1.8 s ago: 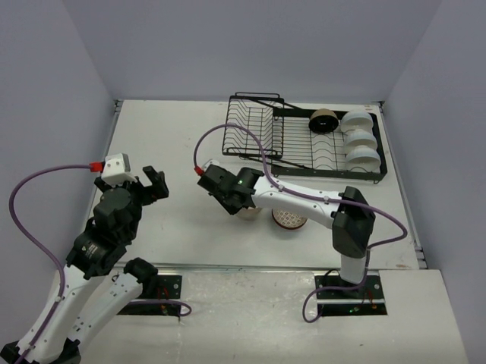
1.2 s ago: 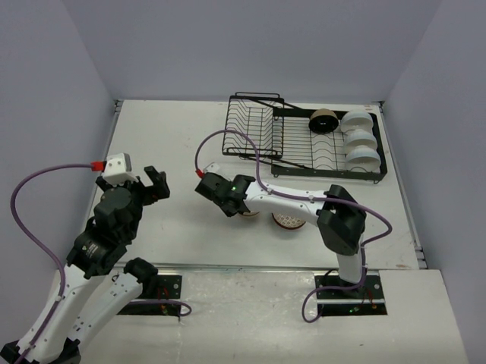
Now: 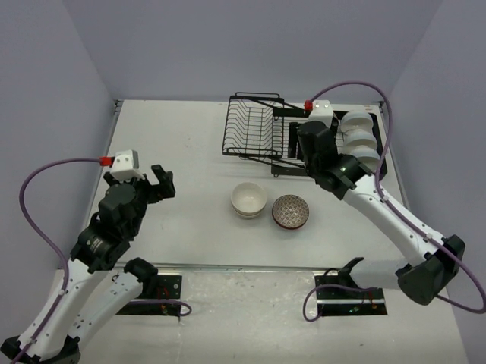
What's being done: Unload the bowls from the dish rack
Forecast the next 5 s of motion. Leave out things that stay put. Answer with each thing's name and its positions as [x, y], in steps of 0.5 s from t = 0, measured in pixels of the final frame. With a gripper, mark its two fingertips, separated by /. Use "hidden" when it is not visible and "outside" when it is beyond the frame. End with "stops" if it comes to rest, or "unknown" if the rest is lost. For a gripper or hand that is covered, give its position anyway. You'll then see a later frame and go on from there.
white bowl: [363, 159] [363, 159] [363, 159] [363, 159] [364, 156] [364, 156] [364, 156] [361, 153] [358, 149] [335, 132] [290, 140]
robot's left gripper: [140, 176]/[171, 172] [169, 178]/[197, 181] [169, 178]/[197, 183] [172, 179]/[199, 184] [172, 179]/[200, 185] [173, 179]/[200, 185] [173, 180]/[200, 185] [174, 180]/[201, 185] [174, 180]/[201, 186] [176, 180]/[202, 186] [166, 146]/[195, 148]
robot's right gripper: [296, 142]/[319, 141] [364, 158]/[379, 177] [360, 153]/[361, 167] [365, 153]/[364, 163] [367, 149]/[367, 149] [367, 148]/[366, 150] [365, 146]/[365, 147] [364, 144]/[363, 144] [358, 142]/[358, 142] [352, 132]/[352, 132] [262, 130]/[263, 129]

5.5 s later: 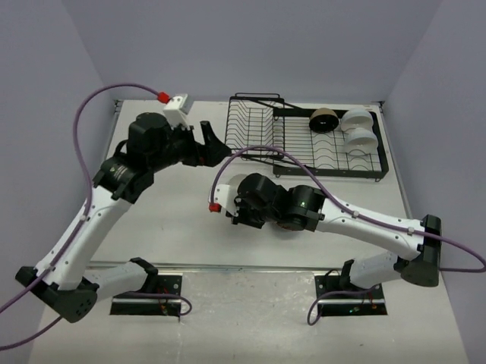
white bowl: [243, 190] [250, 183] [246, 178] [206, 161] [184, 176] [181, 186] stops
robot's left gripper: [206, 147]/[230, 150] [230, 174]/[245, 178] [233, 177]/[233, 178] [202, 164]/[202, 164] [169, 184]/[170, 184] [164, 198]/[173, 191] [151, 163]/[173, 150] [133, 174]/[163, 167] stops
robot's right gripper: [240, 214]/[241, 213] [244, 207]/[244, 206] [237, 200]/[237, 199] [238, 202]/[251, 171] [296, 166]/[328, 157] [296, 165]/[327, 158] [311, 151]/[338, 156] [355, 133]/[359, 155] [364, 134]/[363, 149] [365, 129]/[365, 133] [363, 130]/[363, 131]

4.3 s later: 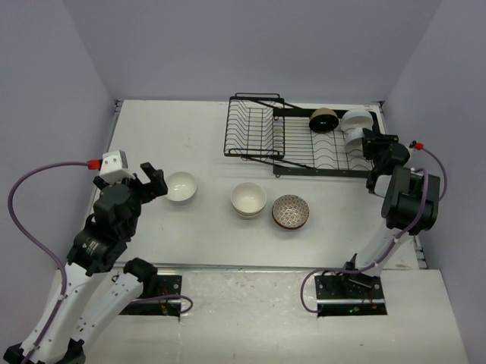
white bowl: [361, 141] [360, 139] [356, 133] [325, 112] [279, 142] [249, 186] [251, 183] [241, 180] [177, 165] [180, 175] [179, 179]
robot's left gripper: [131, 178]/[161, 170] [132, 177]/[162, 170] [133, 177]/[163, 170] [133, 177]/[164, 170] [156, 135]/[186, 133] [209, 156]/[234, 163] [226, 180]/[239, 186] [227, 178]/[228, 178] [161, 170]/[161, 170] [165, 180]/[166, 180] [164, 186]/[164, 186]
robot's right gripper: [365, 129]/[364, 136] [363, 130]/[363, 130] [361, 127]/[361, 127] [346, 116]/[346, 117] [252, 143]/[252, 142] [246, 219]/[246, 218] [246, 205]/[246, 204] [237, 207]/[240, 192] [261, 196]/[279, 169] [262, 199]/[282, 172] [264, 200]/[284, 174]

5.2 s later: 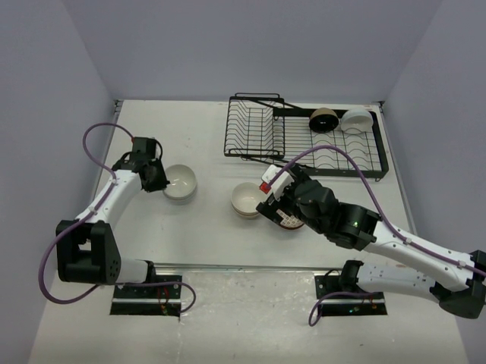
robot's left gripper: [163, 187]/[164, 187] [157, 184]/[167, 181] [162, 183]/[166, 182] [162, 184]/[167, 183] [141, 159]/[168, 154] [137, 176]/[166, 170] [131, 177]/[161, 169] [133, 177]/[163, 170] stops
robot's right gripper: [264, 201]/[284, 175] [263, 202]/[282, 176] [263, 201]/[282, 175] [263, 200]/[282, 174] [321, 136]/[343, 148] [364, 114]/[362, 137] [367, 100]/[364, 115] [360, 109]/[359, 113] [357, 109]/[357, 110] stops

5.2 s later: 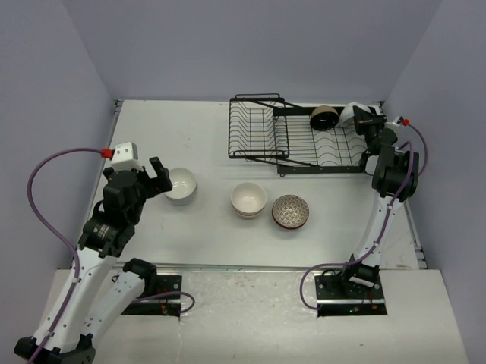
white bowl: [355, 115] [355, 115] [357, 113] [363, 101] [351, 81] [312, 110] [265, 163] [238, 191] [230, 188] [196, 173] [179, 172]
robot's left gripper: [137, 176]/[167, 170] [138, 177]/[168, 171] [139, 177]/[168, 171] [139, 177]/[169, 171] [141, 177]/[170, 172] [154, 120]/[184, 118] [208, 180]/[231, 187] [213, 182]/[233, 188] [217, 183]/[218, 183] [186, 174]/[186, 174] [162, 175]/[162, 175]
robot's right gripper: [355, 107]/[355, 108] [356, 105]/[355, 106] [357, 104]/[356, 105] [366, 88]/[366, 89] [353, 85]/[353, 85] [233, 189]/[233, 188] [243, 220]/[243, 219] [238, 215]/[238, 214] [226, 209]/[226, 208] [225, 210]/[230, 181] [269, 200]/[289, 174]

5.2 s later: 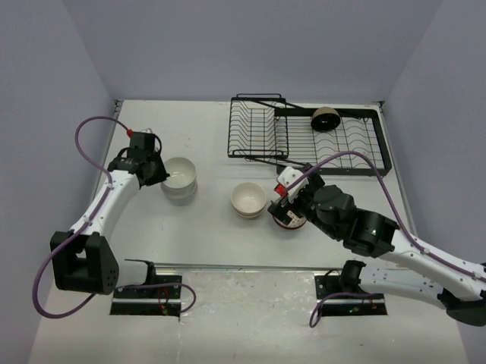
robot's left gripper: [163, 178]/[163, 178] [162, 184]/[164, 183] [160, 182]/[163, 180] [161, 187]/[162, 187] [160, 186]/[164, 185] [153, 182]/[170, 176] [137, 163]/[165, 160] [142, 171]/[173, 168] [142, 175]/[172, 171] stops
robot's right gripper: [272, 200]/[293, 174] [270, 198]/[292, 173] [269, 199]/[291, 173] [268, 199]/[289, 174] [267, 200]/[288, 174] [277, 175]/[304, 159] [318, 118]/[347, 115] [331, 129]/[348, 112] [331, 123]/[339, 111] [335, 111]/[336, 110] [336, 111]/[337, 110]

